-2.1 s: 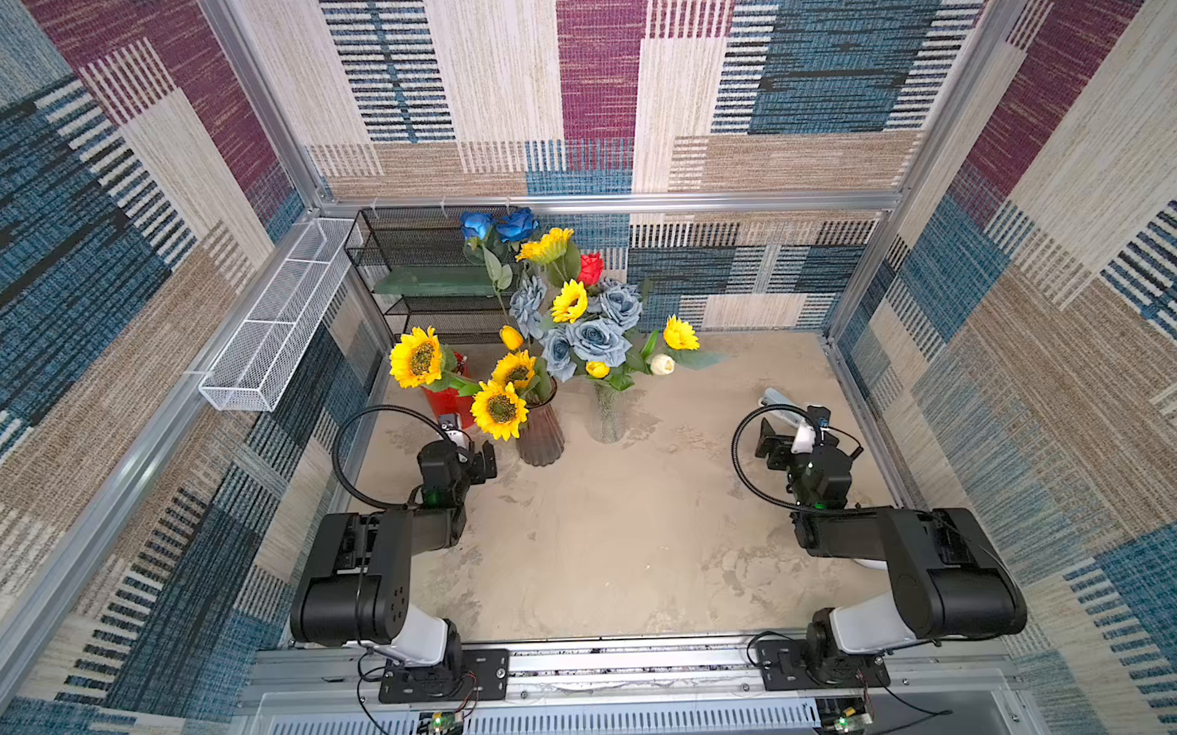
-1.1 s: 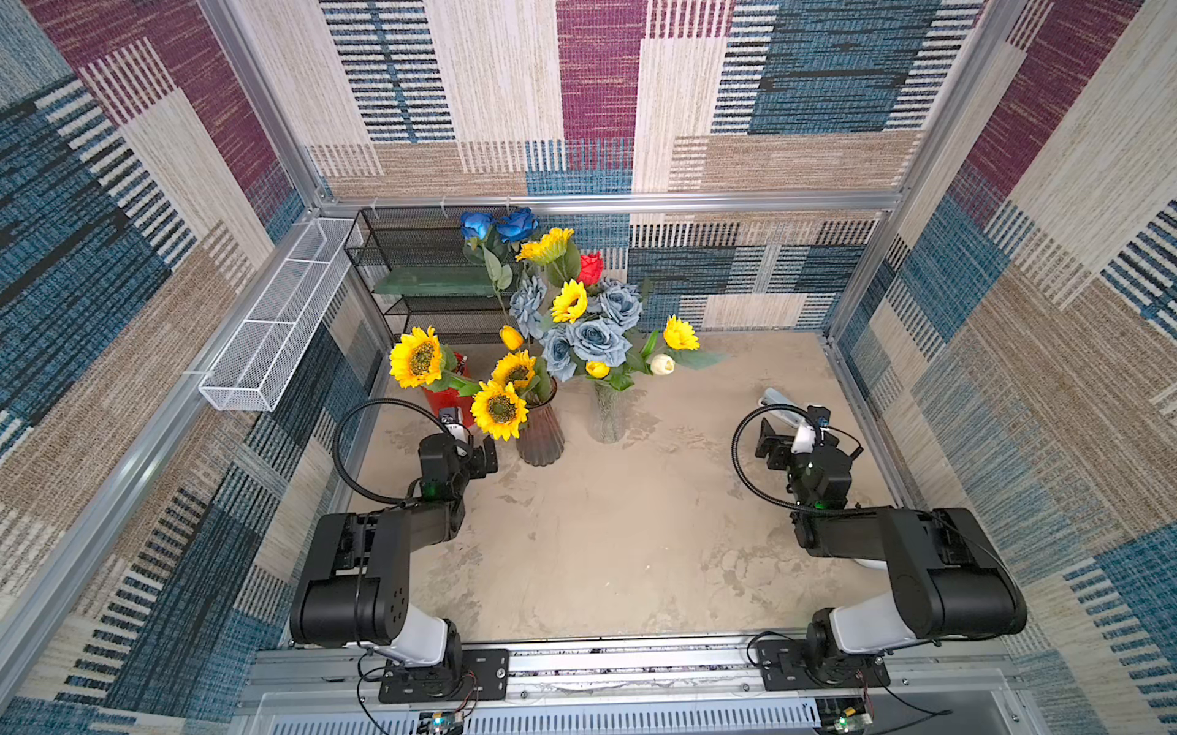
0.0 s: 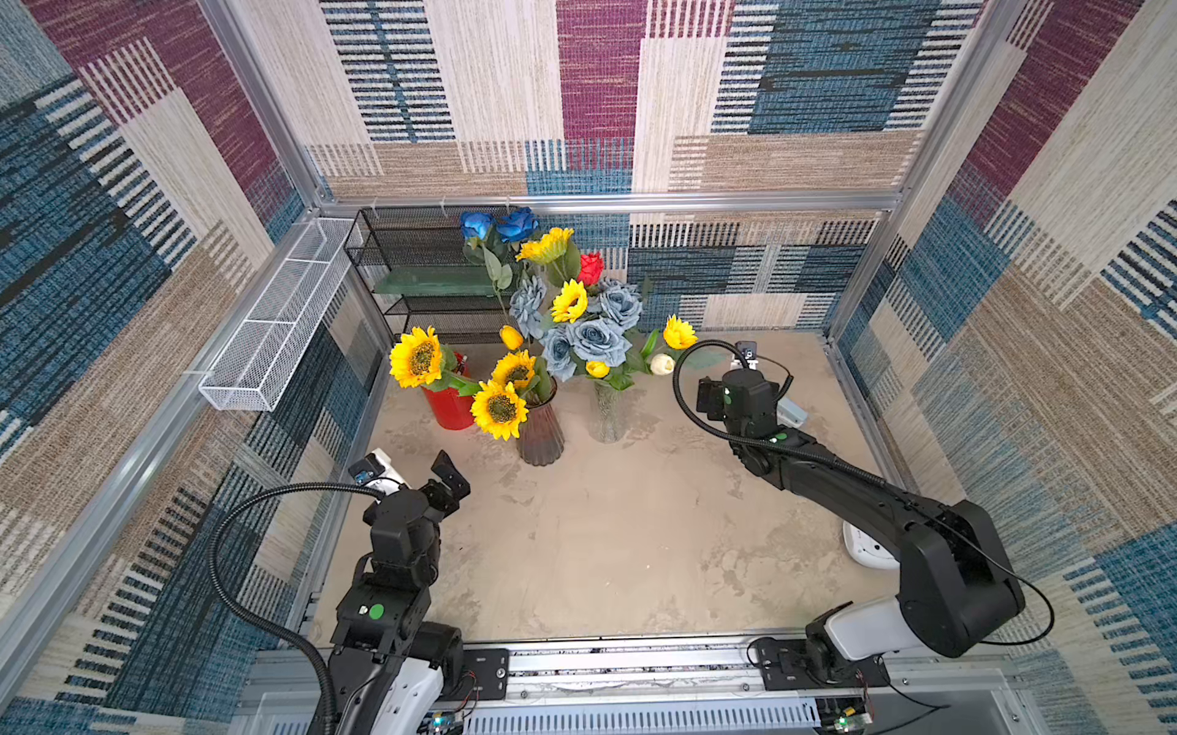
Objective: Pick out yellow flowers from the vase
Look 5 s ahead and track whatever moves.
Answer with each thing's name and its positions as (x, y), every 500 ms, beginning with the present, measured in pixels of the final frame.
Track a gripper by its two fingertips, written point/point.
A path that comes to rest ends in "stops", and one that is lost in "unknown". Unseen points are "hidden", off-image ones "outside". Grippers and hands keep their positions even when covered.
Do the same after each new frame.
long-stemmed sunflower: (447, 380) (447, 380) (447, 380) (450, 374) (459, 359) (469, 337) (474, 312) (471, 282) (463, 266) (460, 263) (473, 272)
robot's left gripper: (396, 485)/(444, 454) (409, 457)/(461, 437) (411, 406)/(468, 392) (410, 378)/(468, 365) (423, 337)/(462, 330) (441, 307)/(475, 306) (450, 272)/(484, 277) (444, 227)/(481, 236) (438, 210)/(478, 224) (427, 188)/(468, 205) (454, 197)/(490, 215)
robot's right gripper: (708, 380)/(756, 382) (716, 387)/(768, 391) (717, 394)/(768, 398) (712, 397)/(761, 399) (706, 397)/(754, 399) (706, 397)/(754, 399) (712, 391)/(760, 393) (717, 381)/(765, 384) (726, 375)/(775, 379) (734, 373)/(783, 379) (740, 362)/(790, 361)

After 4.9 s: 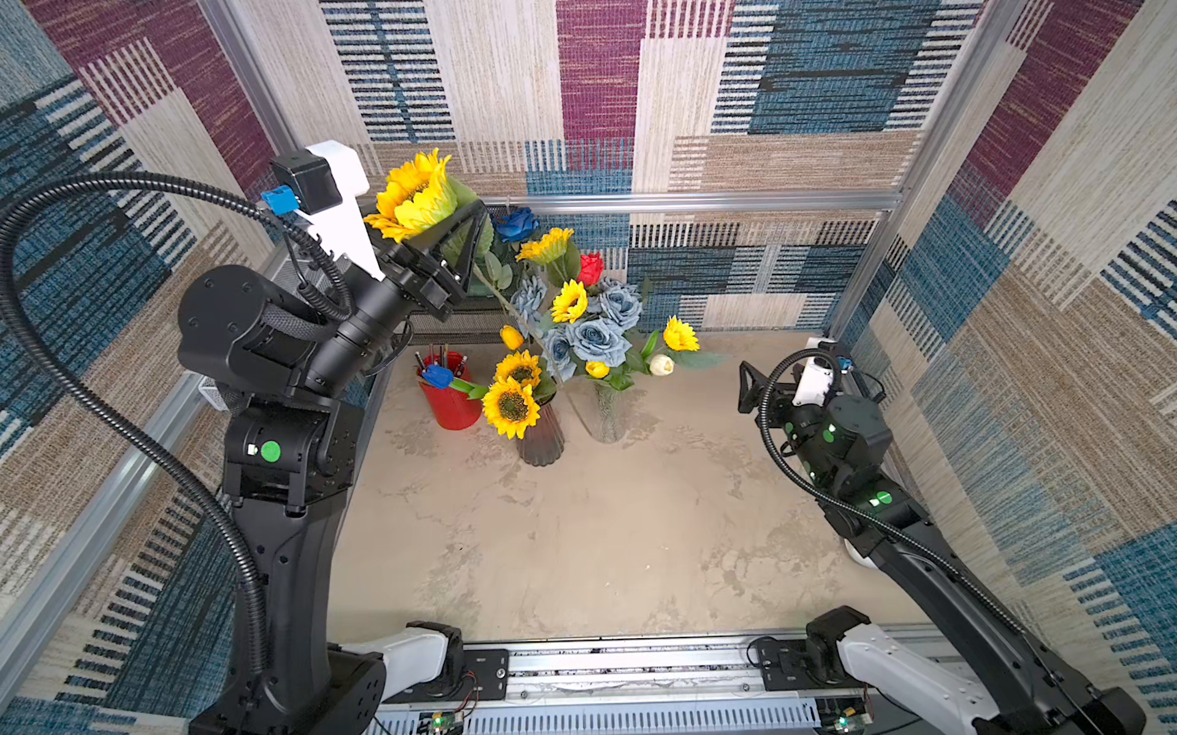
long-stemmed sunflower: (465, 263) (525, 329) (565, 366) (571, 360) (577, 360) (604, 354) (658, 365) (711, 377) (714, 403) (693, 436) (693, 439)
robot's left gripper: (446, 188)/(484, 206) (531, 274)/(555, 292) (581, 306)/(601, 329) (590, 299)/(612, 323) (590, 295)/(615, 324) (590, 296)/(624, 346) (548, 318)/(596, 351) (511, 316)/(569, 333) stops
robot's right gripper: (742, 364)/(792, 367) (661, 394)/(689, 349) (596, 432)/(596, 384) (576, 443)/(572, 411) (569, 420)/(569, 416) (602, 389)/(602, 386) (728, 324)/(729, 323) (735, 360)/(737, 361) (701, 396)/(703, 397) (696, 411)/(698, 413) (696, 416)/(709, 423)

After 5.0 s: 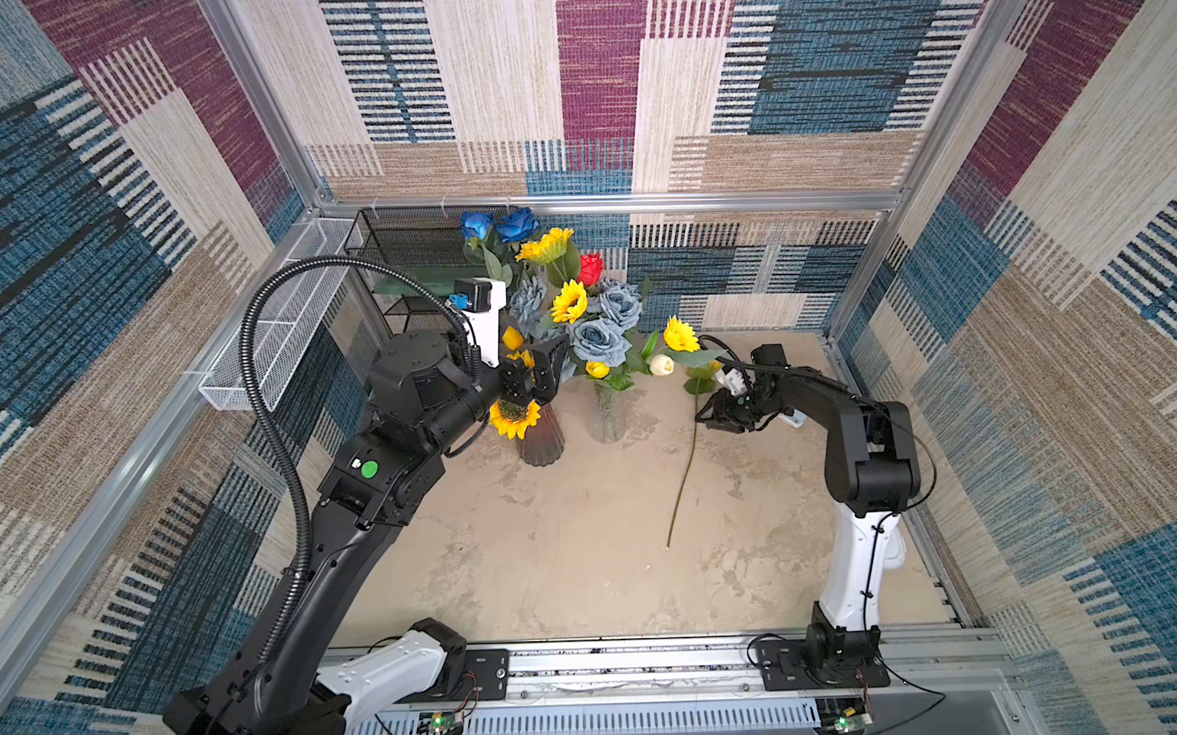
short leafy sunflower: (515, 410) (515, 410) (515, 410) (515, 410) (516, 409) (516, 408) (513, 398) (509, 384) (507, 370) (506, 358) (491, 345)
robot's left gripper: (510, 323)/(568, 339) (505, 323)/(564, 339) (477, 400)/(531, 402) (509, 451)/(560, 459) (496, 426)/(551, 428) (493, 402)/(546, 402) (494, 383)/(530, 383) (496, 369)/(526, 370) (486, 355)/(518, 357) (485, 332)/(520, 337) (468, 298)/(508, 313)
robot's right gripper: (696, 418)/(708, 424) (720, 381)/(739, 394) (719, 373)/(752, 383) (725, 368)/(759, 379) (726, 371)/(759, 382) (725, 372)/(757, 383) (724, 373)/(754, 385) (723, 374)/(753, 386) (724, 373)/(754, 384) (727, 369)/(757, 379) (746, 343)/(782, 345)

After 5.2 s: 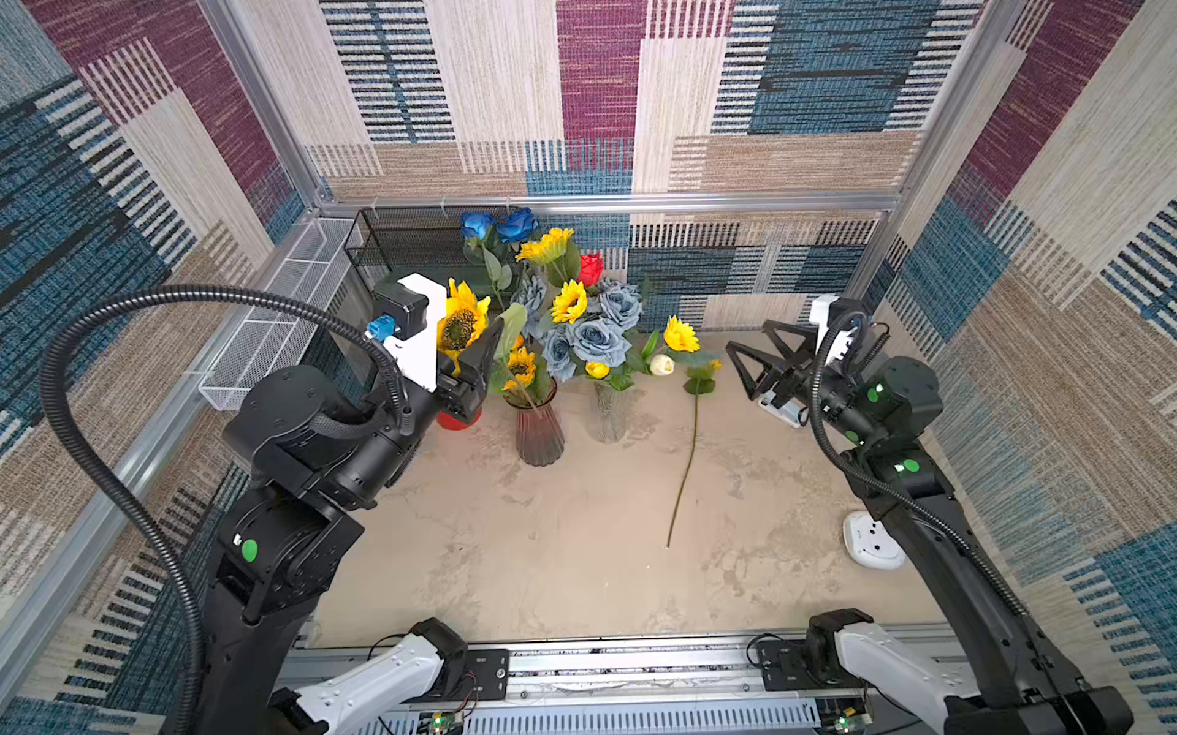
short leafy sunflower: (484, 338) (526, 349) (541, 356) (556, 363) (573, 353) (600, 332) (738, 283) (752, 334) (732, 393) (726, 410) (733, 419)
robot's left gripper: (466, 302)/(506, 322) (519, 308)/(551, 336) (550, 317)/(577, 345) (560, 318)/(586, 346) (551, 308)/(601, 364) (539, 314)/(591, 372) (514, 330)/(573, 373) (495, 335)/(558, 366) stops
robot's right gripper: (728, 345)/(762, 324) (651, 404)/(663, 345) (596, 424)/(592, 380) (565, 418)/(562, 404) (566, 415)/(565, 411) (599, 379)/(599, 375) (716, 318)/(718, 316) (738, 356)/(740, 356) (720, 408)/(722, 409) (717, 424)/(722, 426) (714, 412)/(739, 424)

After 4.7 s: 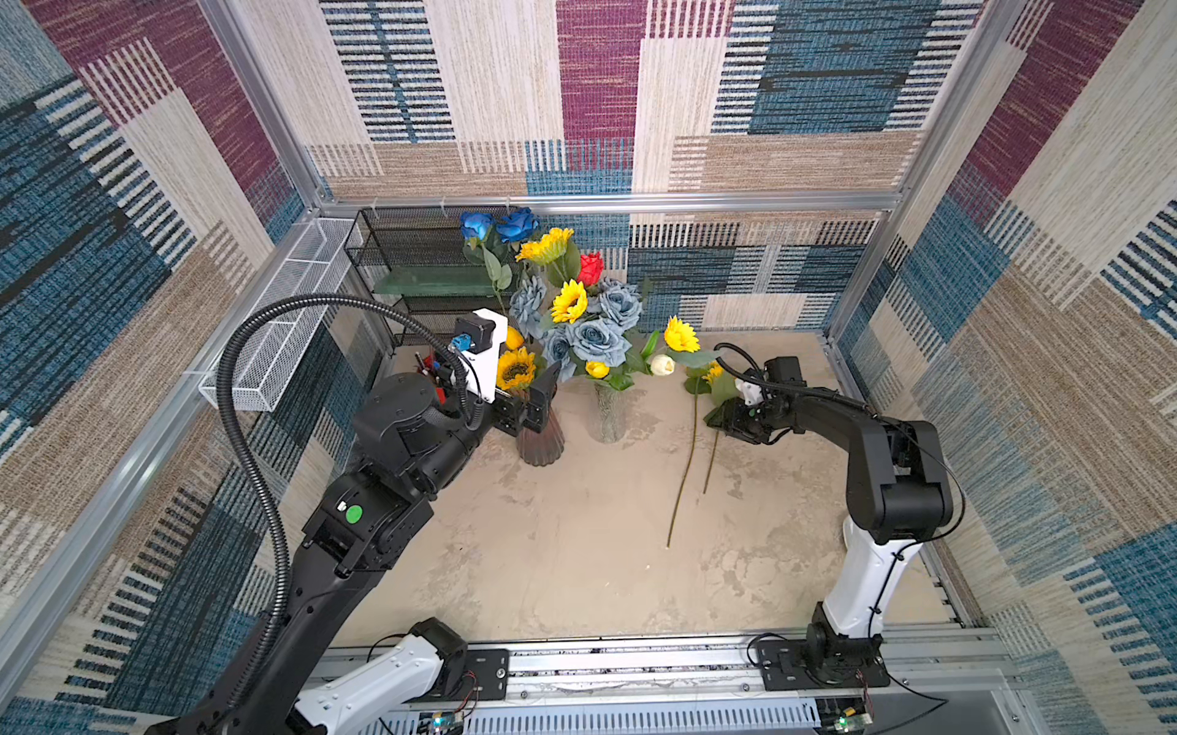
robot's left gripper: (496, 336)/(559, 363) (497, 336)/(560, 363) (495, 333)/(558, 359) (486, 340)/(547, 352) (510, 305)/(561, 313) (500, 226)/(535, 226) (526, 272)/(565, 270) (564, 288)/(596, 296) (565, 295)/(596, 304) (576, 297)/(583, 300) (578, 289)/(579, 289)
robot's right gripper: (709, 423)/(727, 431) (717, 402)/(749, 417) (741, 373)/(773, 390) (773, 342)/(809, 355) (758, 342)/(794, 349) (752, 342)/(788, 349) (746, 345)/(781, 352) stops

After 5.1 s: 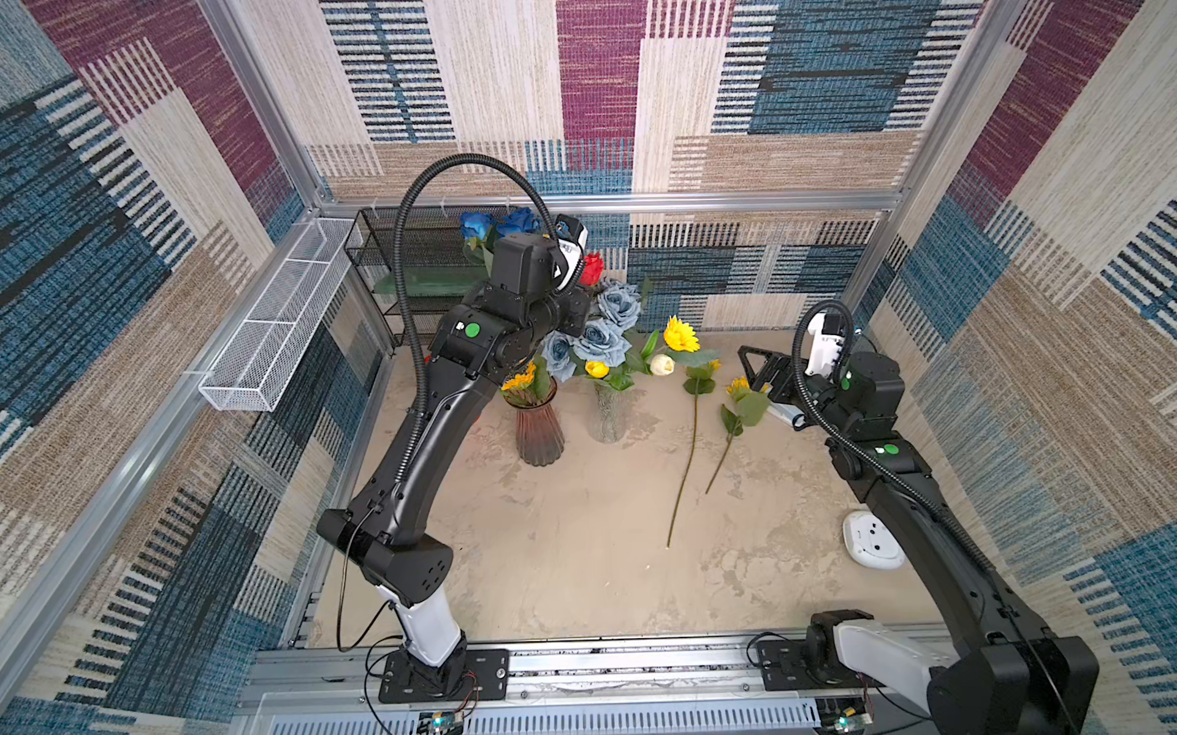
small bright yellow sunflower: hidden hidden (548, 340) (543, 337) (523, 342) (512, 348) (511, 351) (513, 344) (542, 314) (612, 277) (653, 265)
robot's left gripper: (578, 288)/(579, 289) (578, 264)/(579, 264) (562, 267)/(576, 274) (482, 305)/(504, 307) (424, 343)/(447, 338) (424, 349)/(446, 344) (430, 349)/(453, 344) stops
robot's right gripper: (740, 349)/(774, 357) (711, 336)/(744, 329) (635, 330)/(663, 294) (588, 364)/(611, 314) (514, 357)/(537, 302) (506, 356)/(528, 315) (517, 338)/(536, 309) (526, 320)/(527, 319) (538, 290)/(540, 288) (617, 251)/(618, 249) (706, 222)/(707, 220)

